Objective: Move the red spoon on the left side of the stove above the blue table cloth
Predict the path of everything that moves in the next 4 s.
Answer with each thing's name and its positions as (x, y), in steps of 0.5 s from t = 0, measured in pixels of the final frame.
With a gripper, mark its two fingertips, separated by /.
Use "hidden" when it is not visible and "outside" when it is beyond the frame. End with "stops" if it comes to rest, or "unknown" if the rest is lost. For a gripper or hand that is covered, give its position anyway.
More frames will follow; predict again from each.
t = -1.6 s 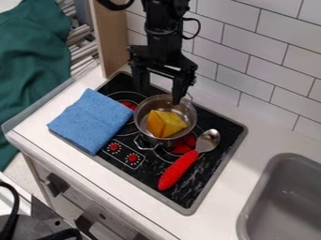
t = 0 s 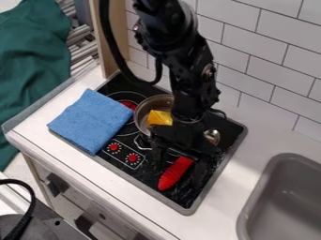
spoon with red handle: (190, 158) (190, 158) (192, 160) (189, 155) (150, 138) (103, 119) (92, 107) (93, 105) (95, 109)
black robot gripper: (159, 171)/(196, 188) (162, 169)/(197, 185) (174, 167)/(197, 179) (173, 159)/(192, 169) (134, 143)/(153, 152) (87, 127)/(105, 133) (77, 114)/(94, 120) (85, 99)/(107, 107) (97, 83)/(130, 93)

